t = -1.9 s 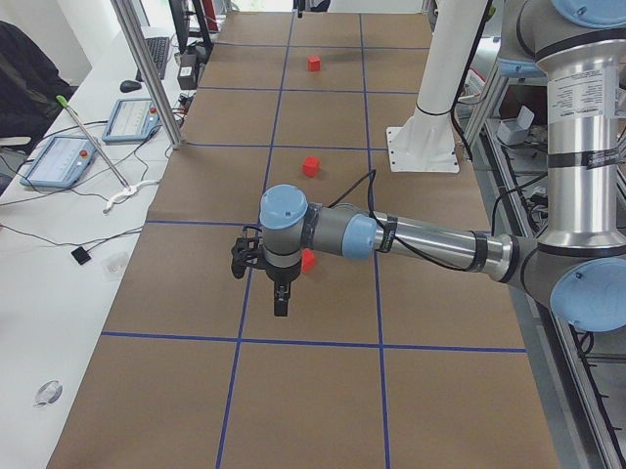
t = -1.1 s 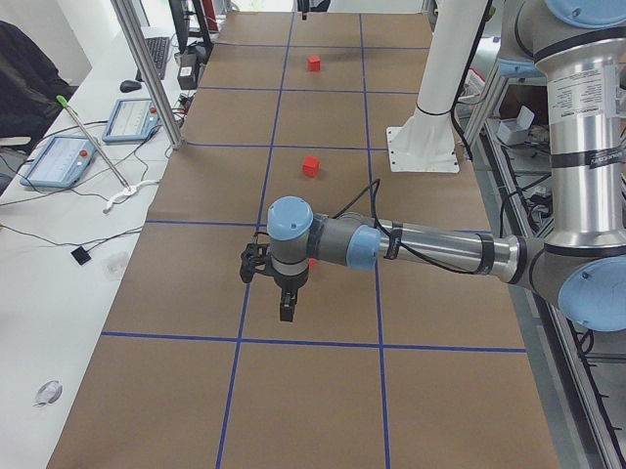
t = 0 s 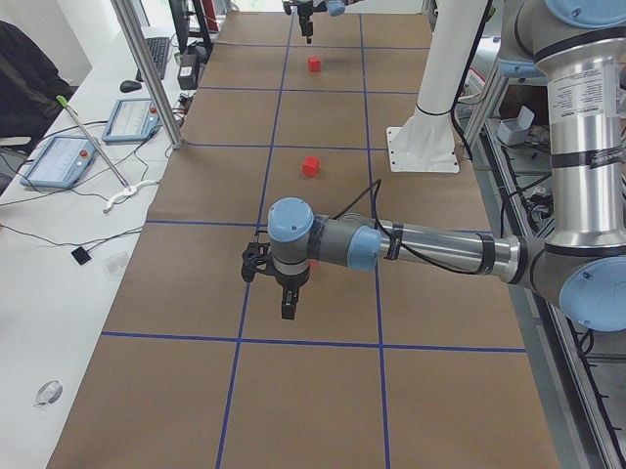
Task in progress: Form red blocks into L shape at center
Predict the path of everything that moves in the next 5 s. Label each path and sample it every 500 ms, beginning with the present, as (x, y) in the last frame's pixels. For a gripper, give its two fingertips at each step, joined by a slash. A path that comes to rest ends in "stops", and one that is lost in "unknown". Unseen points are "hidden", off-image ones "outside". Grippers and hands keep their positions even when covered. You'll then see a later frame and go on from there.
red block: (314, 64) (314, 64) (313, 64) (309, 70) (304, 75) (301, 88) (300, 110) (299, 132) (301, 140) stops
robot's right gripper: (311, 49)/(306, 42) (315, 60)/(311, 52) (316, 66)/(312, 57) (317, 68)/(313, 60) (310, 70)/(309, 65) (301, 93)/(302, 88) (301, 120)/(304, 115) (298, 139)/(302, 132) (300, 145)/(303, 138) stops

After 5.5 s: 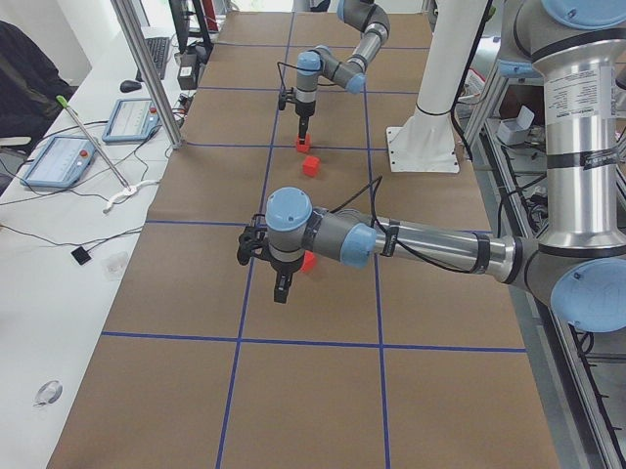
red block: (311, 166) (311, 166) (311, 166) (311, 166) (311, 166) (311, 166) (311, 166) (303, 158) (295, 149) (288, 140) (285, 135)
robot's left gripper: (281, 295)/(289, 264) (275, 228)/(283, 202) (297, 186)/(306, 166) (312, 171)/(322, 154) (310, 169)/(318, 153) (308, 169)/(315, 154) (308, 170)/(314, 158) (305, 167)/(310, 158) (291, 153)/(295, 143) (283, 136)/(286, 128) (283, 140)/(286, 132)
robot's right gripper: (301, 144)/(303, 132) (295, 107)/(299, 97) (292, 78)/(295, 69) (294, 67)/(296, 58) stops

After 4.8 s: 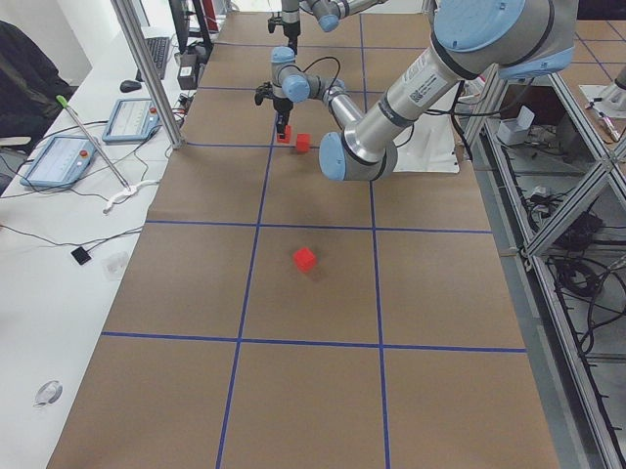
robot's left gripper: (282, 138)/(285, 130) (286, 141)/(288, 133) (287, 142)/(290, 134) (290, 142)/(292, 135) (290, 144)/(292, 136) (290, 144)/(293, 136) (291, 144)/(294, 137) (292, 145)/(295, 136) (288, 141)/(293, 128) (292, 139)/(297, 124) (284, 190)/(297, 173)

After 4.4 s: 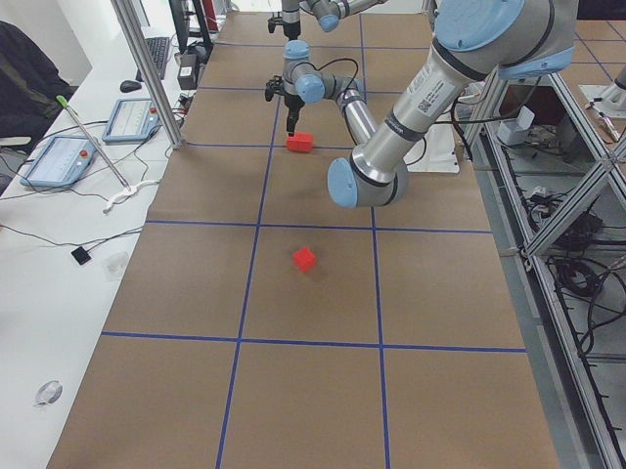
red block: (304, 259) (304, 259) (304, 259) (304, 259) (304, 259) (304, 259) (304, 258) (302, 248) (299, 229) (295, 201) (290, 173)
robot's left gripper: (290, 135)/(295, 120) (288, 178)/(298, 162) (272, 242)/(291, 225) (273, 257)/(294, 240) (285, 258)/(304, 241) (290, 261)/(309, 244) (290, 266)/(309, 250) (293, 259)/(304, 250) (286, 229)/(290, 216) (286, 189)/(281, 180) (293, 169)/(282, 165)

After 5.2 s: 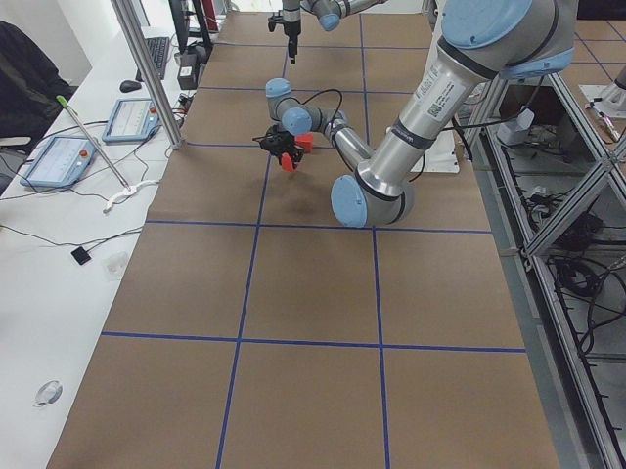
red block: (289, 161) (288, 156) (287, 151) stops
robot's left gripper: (296, 166)/(284, 164) (300, 154)/(287, 153) (297, 151)/(284, 151) (293, 152)/(281, 151) (296, 152)/(284, 151) stops

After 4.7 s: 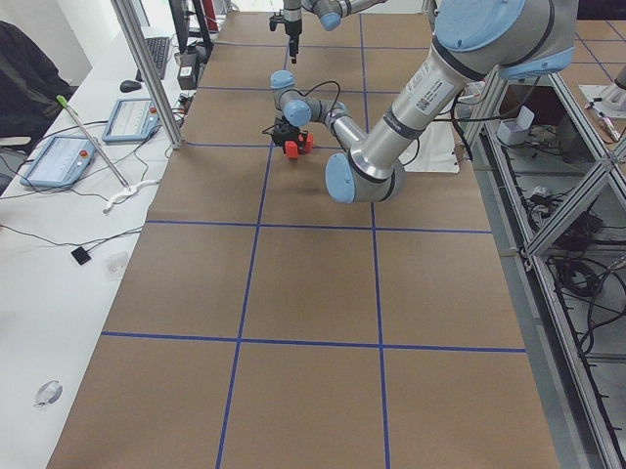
robot's left gripper: (298, 154)/(286, 153) (298, 154)/(286, 153) (298, 153)/(286, 153) (298, 153)/(285, 153) (298, 154)/(285, 153) (302, 152)/(281, 151) (301, 147)/(280, 145) (309, 153)/(287, 149) (325, 191)/(307, 178) (313, 233)/(302, 211) (288, 291)/(287, 262)
robot's right gripper: (295, 65)/(297, 56) (295, 65)/(297, 56) (295, 65)/(297, 56) (295, 65)/(297, 56) (295, 65)/(297, 56) (295, 65)/(297, 56) (295, 65)/(297, 56) (295, 65)/(297, 56) (295, 61)/(298, 52) (295, 45)/(297, 37) (302, 29)/(302, 20)

